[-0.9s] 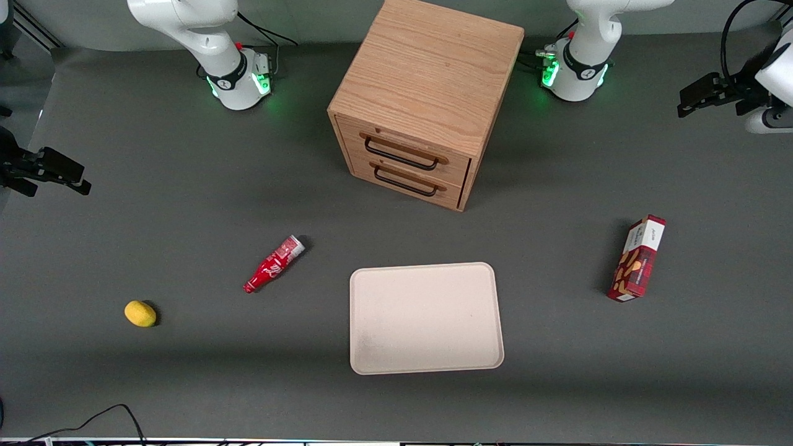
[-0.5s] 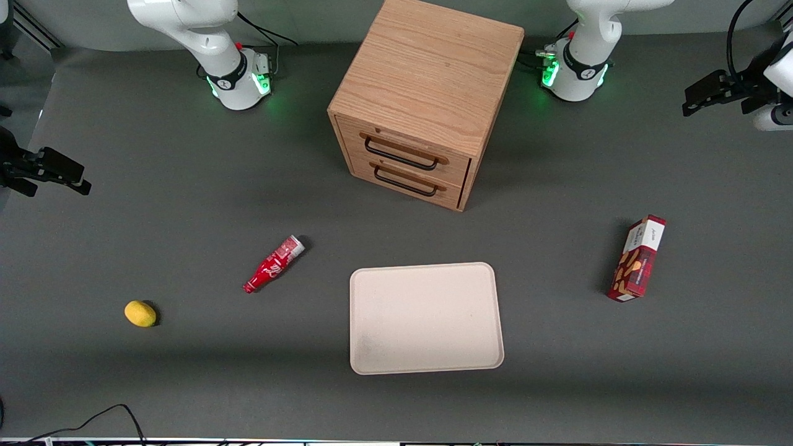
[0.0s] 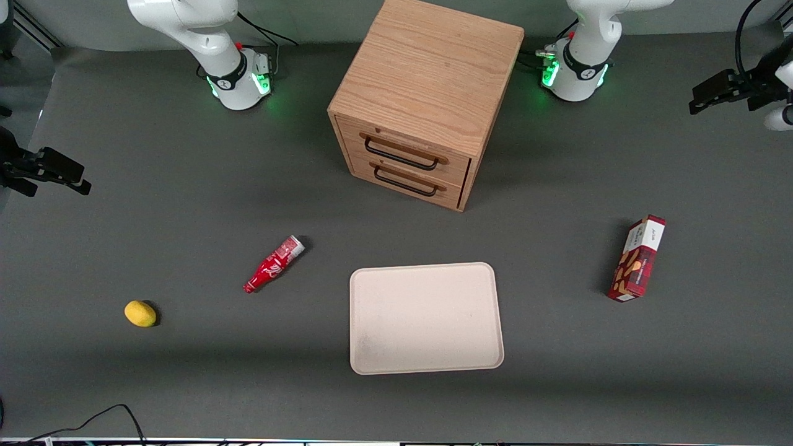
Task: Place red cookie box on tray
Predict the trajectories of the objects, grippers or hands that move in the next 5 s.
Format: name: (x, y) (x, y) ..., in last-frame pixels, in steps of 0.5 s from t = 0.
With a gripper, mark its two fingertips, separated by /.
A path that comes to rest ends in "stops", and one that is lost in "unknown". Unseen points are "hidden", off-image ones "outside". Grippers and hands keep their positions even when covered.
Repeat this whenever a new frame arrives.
red cookie box: (637, 259) (637, 259) (637, 259) (637, 259) (637, 259) (637, 259) (639, 260) (681, 251) (650, 230) (551, 259) (500, 296)
gripper: (691, 110)/(746, 107) (696, 110)/(750, 106) (716, 142)/(772, 150) (660, 226)/(697, 241) (634, 246)/(667, 260) (631, 250)/(644, 256) (636, 252)/(646, 257) (684, 242)/(696, 247) (636, 217)/(650, 218) (537, 254)/(550, 254) (490, 292)/(501, 292)

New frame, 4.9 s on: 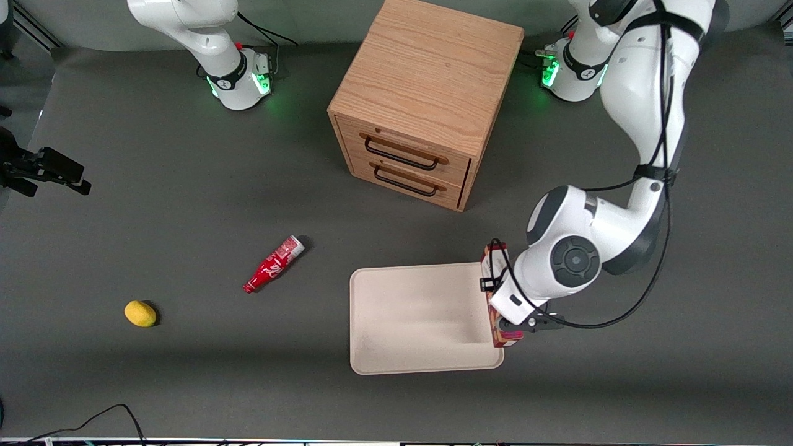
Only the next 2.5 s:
red cookie box: (502, 295) (493, 301) (485, 303) stops
gripper: (494, 288)/(505, 288) (482, 299)/(493, 298) (478, 298)/(489, 297) (471, 300)/(506, 297) (515, 288)/(557, 282) (658, 182)/(712, 179)

